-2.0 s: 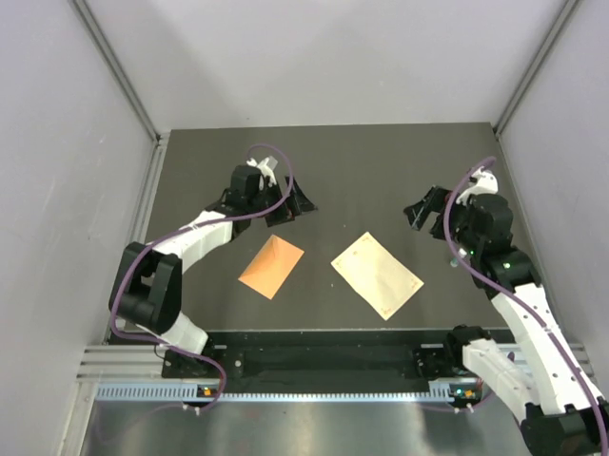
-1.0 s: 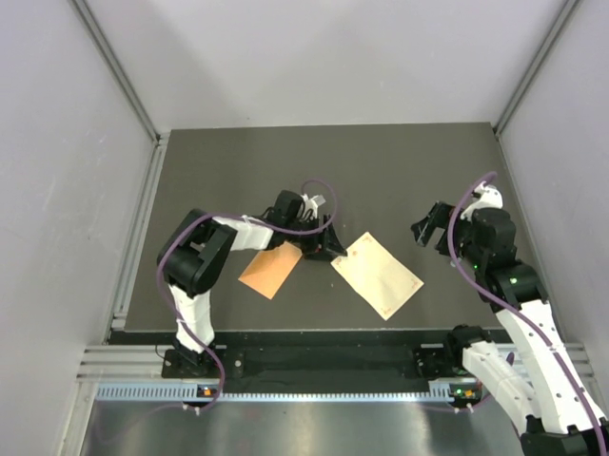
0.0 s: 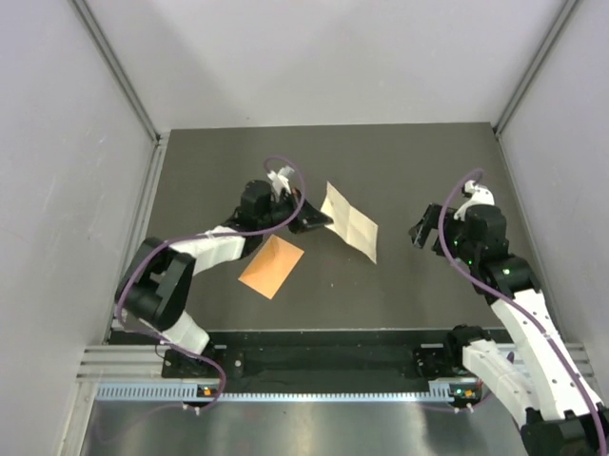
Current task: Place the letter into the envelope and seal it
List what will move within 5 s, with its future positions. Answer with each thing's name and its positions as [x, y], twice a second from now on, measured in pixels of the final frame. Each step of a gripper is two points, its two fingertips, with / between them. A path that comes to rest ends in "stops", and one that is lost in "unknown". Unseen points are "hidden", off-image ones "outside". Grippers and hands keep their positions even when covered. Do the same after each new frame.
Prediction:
cream paper letter: [349, 222] [336, 178] [338, 166] [345, 170] [352, 177] [347, 184] [350, 184] [356, 181] [360, 182] [362, 195] [360, 202]
robot's left gripper: [332, 221]/[332, 221] [322, 178]/[322, 178] [323, 165]/[323, 165] [323, 175]/[323, 175] [331, 189]/[331, 189] [339, 197]/[339, 197] [342, 194]/[342, 194] [349, 193]/[349, 193] [347, 202]/[347, 202] [332, 211]/[339, 217] [348, 214]/[349, 214]
robot's right gripper: [411, 231]/[444, 237] [384, 234]/[410, 244] [360, 221]/[377, 234] [367, 184]/[379, 195] [364, 171]/[371, 179] [360, 170]/[361, 179] [356, 183]/[362, 196] [362, 175]/[361, 185] [363, 179]/[363, 179] [366, 200]/[366, 200] [363, 203]/[363, 203]

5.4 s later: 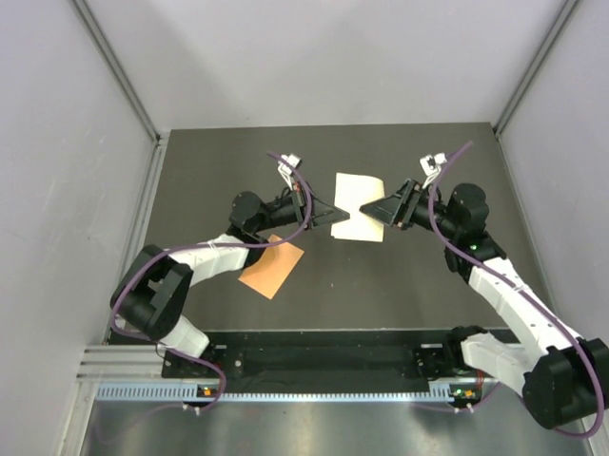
cream paper letter: [358, 207] [354, 232] [353, 243] [368, 223] [366, 209] [364, 204] [363, 203] [364, 207] [363, 207] [360, 201] [352, 201]
robot's left gripper: [349, 215]/[349, 215] [340, 251]/[340, 251] [335, 254]/[335, 254] [322, 209]/[340, 220] [334, 208]/[345, 207] [347, 208]/[357, 206] stops
robot's right gripper: [361, 207]/[369, 207] [367, 227]/[382, 207] [364, 236]/[365, 230] [380, 215]/[381, 215] [379, 206]/[379, 206] [373, 199]/[373, 199] [366, 202]/[367, 202] [365, 210]/[365, 210] [365, 207]/[365, 207] [366, 198]/[366, 198] [353, 202]/[353, 202]

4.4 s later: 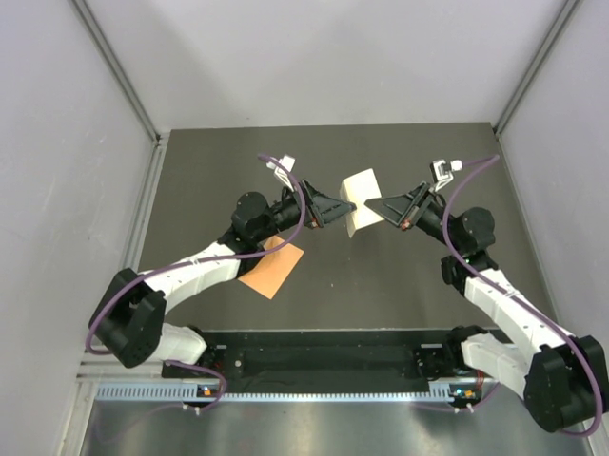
cream paper letter: [362, 201] [353, 201] [350, 201] [349, 199] [344, 201] [346, 212] [347, 210] [348, 207] [349, 213] [349, 236] [349, 266]
robot's left gripper: [345, 206]/[355, 205] [345, 206]/[355, 205] [343, 205]/[347, 204] [343, 203]/[343, 203] [335, 206]/[335, 206] [337, 217]/[337, 217] [330, 219]/[340, 219] [335, 224]/[337, 226] [339, 225]/[339, 225] [334, 261]/[334, 261] [332, 274]/[332, 274]
robot's right gripper: [366, 200]/[366, 200] [355, 202]/[355, 202] [352, 201]/[352, 201] [351, 202]/[351, 202] [350, 206]/[360, 204] [348, 212]/[349, 211] [349, 209]/[349, 209] [352, 203]/[352, 203] [353, 204]/[353, 204] [362, 235]/[374, 205] [350, 256]/[351, 226]

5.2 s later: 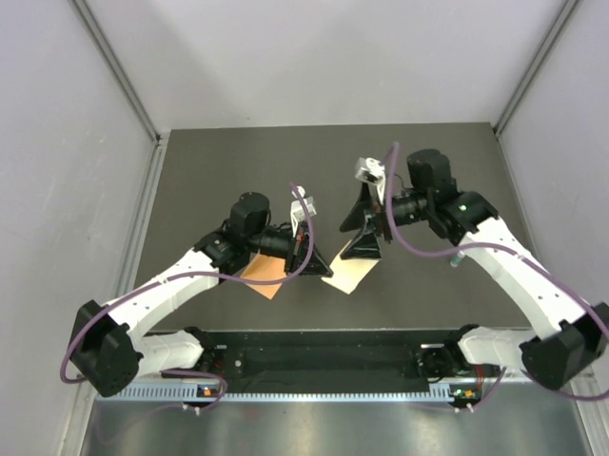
cream paper letter: [350, 266] [352, 264] [352, 258] [346, 271] [353, 267] [365, 266] stops
orange envelope: [271, 267] [271, 267] [271, 267] [271, 267] [271, 267] [271, 267] [271, 267] [271, 267] [271, 267] [272, 266] [278, 253]
robot's left gripper: [333, 274]/[333, 274] [335, 271]/[335, 271] [335, 264]/[335, 264] [329, 278]/[329, 278] [342, 266]/[342, 266] [350, 272]/[360, 268] [317, 254]/[341, 254] [203, 263]/[232, 242] [238, 264]/[270, 259] [250, 253]/[274, 253] [266, 253]/[266, 253]
robot's right gripper: [339, 255]/[339, 230] [333, 251]/[333, 251] [337, 243]/[337, 243] [360, 194]/[360, 194] [371, 214]/[395, 202] [395, 215]/[426, 208] [359, 241]/[383, 222] [285, 250]/[288, 219] [303, 237]/[319, 216] [312, 231]/[331, 209] [328, 236]/[350, 215]

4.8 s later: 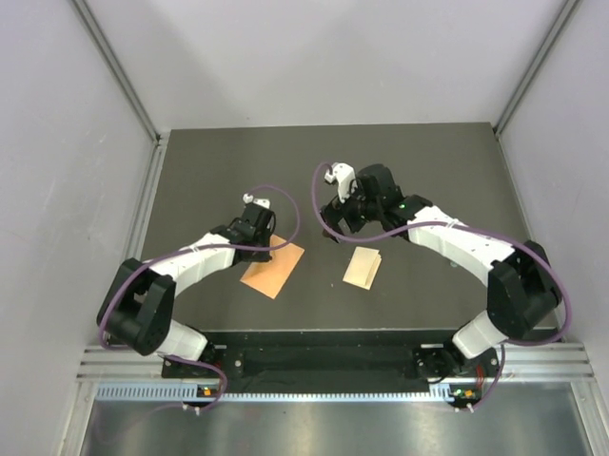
orange envelope: [272, 266] [287, 233] [299, 205] [297, 216] [296, 238] [296, 238] [296, 238] [302, 240] [315, 243] [314, 244] [310, 244]
robot's left gripper: [260, 256]/[265, 256] [277, 234]/[277, 234] [290, 204]/[290, 204] [281, 216]/[281, 216] [271, 274]/[287, 249] [241, 224]/[263, 202] [254, 236]/[280, 221] [268, 242]/[295, 229] [306, 282]/[336, 273] [253, 247]/[281, 230] [236, 250]/[264, 233]
robot's right gripper: [325, 233]/[345, 211] [326, 233]/[352, 224] [322, 225]/[342, 235] [332, 216]/[351, 227] [343, 226]/[367, 237] [342, 253]/[368, 256] [344, 256]/[372, 257] [345, 256]/[372, 257] [354, 253]/[382, 256] [328, 262]/[356, 272] [318, 254]/[334, 265]

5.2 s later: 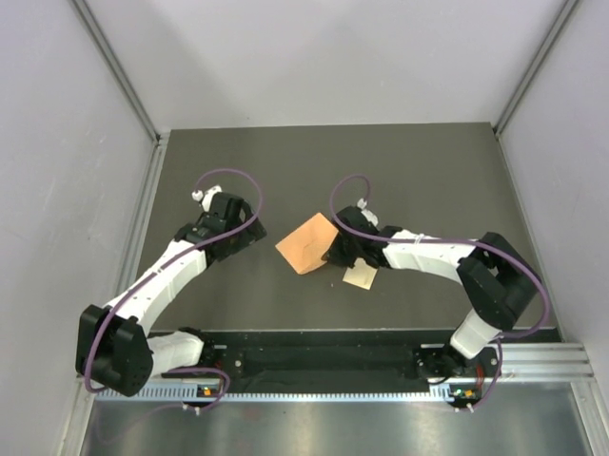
cream paper letter: [363, 268] [363, 268] [363, 268] [363, 268] [360, 268] [354, 269] [349, 270] [347, 269] [346, 269] [345, 263] [346, 250]
robot's left gripper: [233, 249]/[261, 233] [236, 254]/[263, 238] [252, 259]/[277, 244] [255, 256]/[280, 241] [259, 259]/[284, 245] [260, 257]/[284, 243] [260, 258]/[284, 243] [261, 258]/[285, 243] [262, 259]/[286, 244] [272, 258]/[293, 243] [321, 252]/[331, 249]
robot's right gripper: [324, 257]/[325, 257] [318, 227]/[318, 227] [324, 241]/[338, 236] [362, 241]/[391, 244] [360, 252]/[373, 258] [361, 257]/[369, 261] [361, 259]/[363, 260] [358, 258]/[364, 261] [350, 259]/[361, 263] [349, 254]/[349, 255] [346, 239]/[346, 240]

